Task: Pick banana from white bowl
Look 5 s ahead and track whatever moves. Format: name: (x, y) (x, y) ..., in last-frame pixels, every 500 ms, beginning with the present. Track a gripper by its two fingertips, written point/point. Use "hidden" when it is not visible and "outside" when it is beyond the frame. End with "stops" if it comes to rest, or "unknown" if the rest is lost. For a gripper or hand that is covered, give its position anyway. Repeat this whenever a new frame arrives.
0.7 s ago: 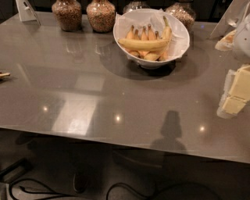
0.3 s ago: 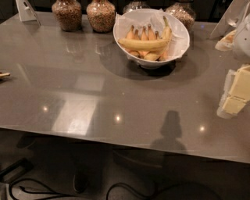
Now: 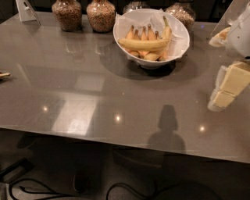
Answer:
robot gripper: (213, 109)/(210, 43) (185, 89)/(188, 31) (172, 73)/(177, 18) (165, 57)/(172, 5) (161, 51)/(167, 5) (157, 48)/(162, 16) (155, 48)/(158, 26) (153, 51)/(156, 29) (151, 51)/(154, 30) (147, 51)/(149, 34) (145, 52)/(146, 37)

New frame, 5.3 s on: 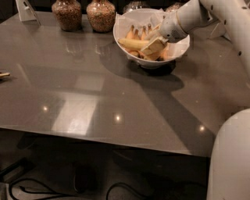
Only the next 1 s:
robot gripper: (143, 52)/(145, 39) (145, 51)/(147, 38) (148, 49)/(150, 37)

